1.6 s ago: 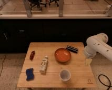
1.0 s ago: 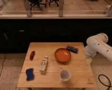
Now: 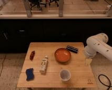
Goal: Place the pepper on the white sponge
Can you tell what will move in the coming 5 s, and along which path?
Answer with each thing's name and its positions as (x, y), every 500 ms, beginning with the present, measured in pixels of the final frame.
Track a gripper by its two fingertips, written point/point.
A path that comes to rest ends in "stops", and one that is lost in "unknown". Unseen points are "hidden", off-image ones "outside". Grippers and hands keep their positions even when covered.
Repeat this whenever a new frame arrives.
robot's right gripper: (86, 65)/(83, 52) (86, 65)/(83, 52) (86, 65)/(83, 52) (86, 65)/(83, 52) (79, 62)/(75, 49) (74, 60)/(69, 48) (69, 59)/(64, 47) (64, 57)/(58, 46) (59, 56)/(53, 45) (55, 54)/(48, 44) (52, 52)/(44, 43)

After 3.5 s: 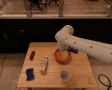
robot's right gripper: (64, 57)/(58, 46) (59, 56)/(53, 45) (55, 54)/(48, 44) (52, 52)/(44, 43) (49, 50)/(41, 41) (46, 49)/(38, 41) (45, 48)/(36, 40) (43, 48)/(34, 40) (42, 48)/(33, 41) (41, 48)/(31, 41) (40, 48)/(31, 42)

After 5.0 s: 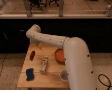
robot's right gripper: (40, 48)/(31, 42) (39, 49)/(30, 43) (39, 49)/(30, 44) (38, 51)/(30, 45) (38, 52)/(30, 46) (38, 53)/(30, 48) (38, 54)/(30, 48) (38, 55)/(30, 49) (38, 55)/(30, 50) (36, 55)/(31, 52) (34, 55)/(33, 53)

